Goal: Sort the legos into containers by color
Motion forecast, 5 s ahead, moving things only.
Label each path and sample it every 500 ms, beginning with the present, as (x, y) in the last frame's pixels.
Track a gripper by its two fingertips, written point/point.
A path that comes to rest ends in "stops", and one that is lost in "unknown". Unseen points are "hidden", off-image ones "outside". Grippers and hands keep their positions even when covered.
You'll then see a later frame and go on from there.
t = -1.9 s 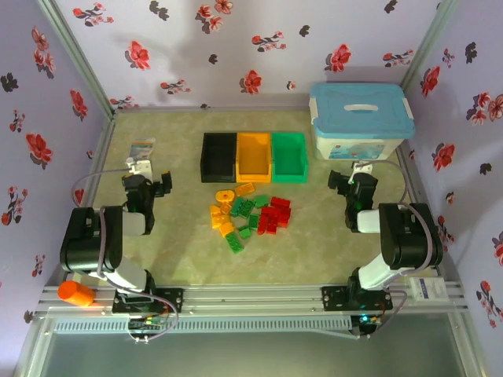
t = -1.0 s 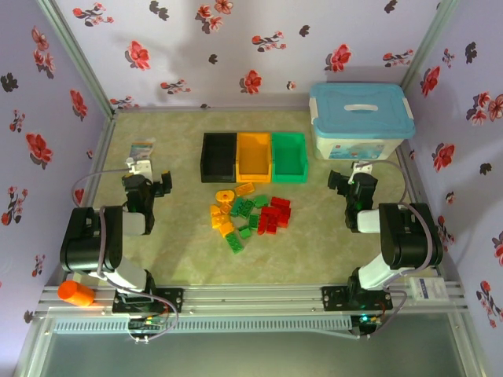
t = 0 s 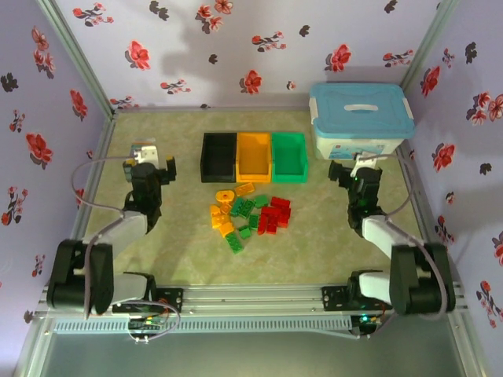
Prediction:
robot's left gripper: (135, 160)/(165, 158) (172, 170)/(201, 169) (198, 202)/(219, 200) (202, 209)/(220, 207) (205, 210)/(221, 207) (207, 210)/(221, 208) (206, 212)/(219, 210) (208, 211)/(218, 209) (211, 190)/(220, 189) (236, 152)/(246, 152) (240, 146)/(260, 145)
robot's right gripper: (339, 161)/(367, 166) (329, 163)/(354, 174) (309, 176)/(333, 183) (308, 177)/(330, 183) (308, 180)/(329, 186) (307, 180)/(328, 187) (303, 182)/(324, 188) (304, 183)/(324, 189) (305, 183)/(325, 189) (305, 184)/(324, 190) (303, 187)/(323, 193)

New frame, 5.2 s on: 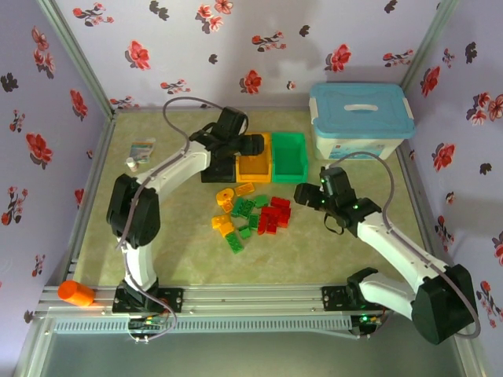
long red brick: (281, 203) (281, 203) (281, 203) (281, 203) hidden hidden (252, 156) (236, 147) (226, 156) (215, 163) (215, 163)
robot's left gripper: (239, 145)/(259, 144) (214, 173)/(235, 173) (196, 200)/(215, 199) (194, 204)/(213, 203) (192, 204)/(211, 202) (190, 203)/(208, 201) (186, 209)/(204, 207) (179, 211)/(197, 208) (185, 217)/(204, 216) (215, 213)/(234, 219) (262, 208)/(280, 216)
robot's right gripper: (300, 191)/(321, 196) (284, 198)/(306, 197) (275, 200)/(294, 196) (275, 203)/(292, 197) (276, 205)/(288, 200) (276, 204)/(281, 202) (262, 177)/(267, 175) (233, 152)/(238, 150) (214, 149)/(231, 145) (235, 147)/(257, 140) (305, 163)/(331, 164)

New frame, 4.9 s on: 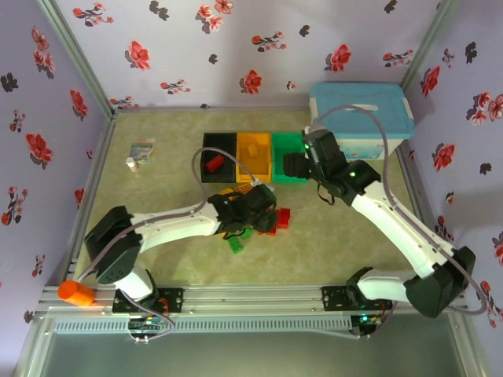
small red brick: (283, 222) hidden hidden hidden hidden hidden hidden hidden (222, 170) stops
robot's left gripper: (254, 210)/(271, 217) (275, 210)/(292, 217) (275, 217)/(291, 224) (281, 217)/(294, 223) (282, 221)/(290, 224) (271, 199)/(279, 201) (230, 160)/(239, 160) (214, 133)/(222, 132) (209, 140)/(229, 138) (202, 146)/(223, 144) (190, 188)/(210, 185)
robot's right gripper: (290, 159)/(315, 158) (328, 169)/(355, 176) (328, 176)/(355, 183) (329, 177)/(356, 185) (331, 178)/(357, 186) (332, 178)/(358, 185) (319, 184)/(344, 190) (311, 186)/(335, 192) (308, 189)/(330, 194) (295, 198)/(317, 201) (278, 214)/(296, 215)

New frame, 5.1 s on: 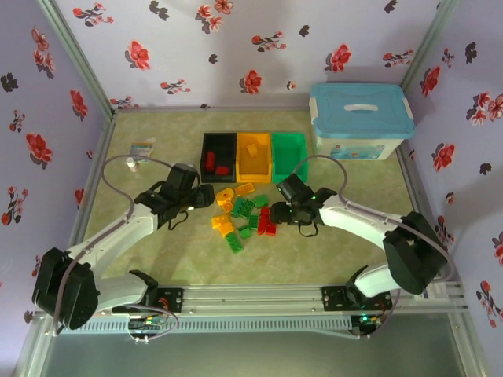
long red brick: (271, 226) (271, 226) (271, 226) (274, 224) (275, 217) hidden hidden (222, 155) stops
robot's left gripper: (189, 195)/(209, 192) (187, 201)/(207, 197) (186, 204)/(206, 201) (185, 204)/(205, 200) (184, 203)/(204, 199) (183, 212)/(202, 208) (183, 219)/(203, 215) (185, 222)/(205, 218) (198, 227)/(217, 225) (213, 223)/(231, 222) (221, 223)/(237, 222)
robot's right gripper: (276, 216)/(293, 217) (270, 223)/(286, 224) (269, 224)/(280, 224) (275, 221)/(280, 222) (275, 213)/(280, 213) (249, 178)/(255, 177) (226, 145)/(231, 144) (219, 145)/(241, 143) (246, 146)/(271, 145) (263, 166)/(287, 166) (272, 171)/(296, 173)

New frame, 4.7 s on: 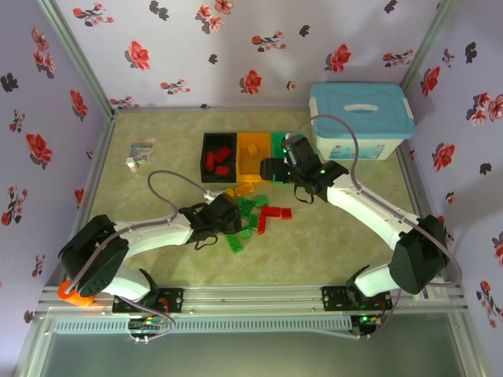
robot's left gripper: (219, 222)/(236, 221) (221, 223)/(237, 223) (214, 228)/(234, 227) (210, 229)/(228, 228) (213, 234)/(228, 232) (211, 231)/(223, 229) (216, 220)/(227, 219) (232, 175)/(243, 174) (242, 146)/(263, 146) (229, 155)/(252, 156) (208, 179)/(230, 179)
robot's right gripper: (266, 167)/(291, 168) (272, 171)/(296, 174) (273, 173)/(297, 176) (273, 174)/(297, 177) (275, 177)/(299, 180) (276, 178)/(299, 181) (278, 178)/(301, 182) (300, 182)/(324, 189) (303, 187)/(328, 193) (288, 206)/(311, 206) (282, 212)/(300, 212)

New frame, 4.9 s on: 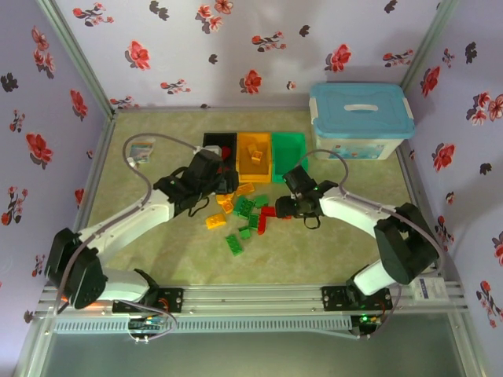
small red brick: (286, 214) hidden hidden hidden (221, 158) (218, 163) (218, 163) hidden hidden hidden (218, 163)
long green brick: (234, 245) (234, 245) (234, 245) (234, 245) (234, 245) hidden hidden hidden hidden (296, 163) (296, 163)
robot's left gripper: (211, 176)/(233, 176) (194, 197)/(215, 195) (185, 213)/(206, 209) (180, 226)/(200, 221) (193, 232)/(214, 230) (223, 242)/(243, 243) (231, 235)/(240, 236) (263, 162)/(272, 162) (277, 144)/(300, 147) (233, 177)/(254, 179) (202, 202)/(222, 198)
robot's right gripper: (282, 211)/(301, 210) (286, 218)/(295, 218) (273, 184)/(280, 184) (233, 148)/(241, 147) (221, 155)/(245, 151) (246, 168)/(270, 163) (267, 171)/(292, 170) (300, 190)/(325, 195) (312, 189)/(339, 195) (298, 197)/(323, 201) (267, 202)/(288, 204)

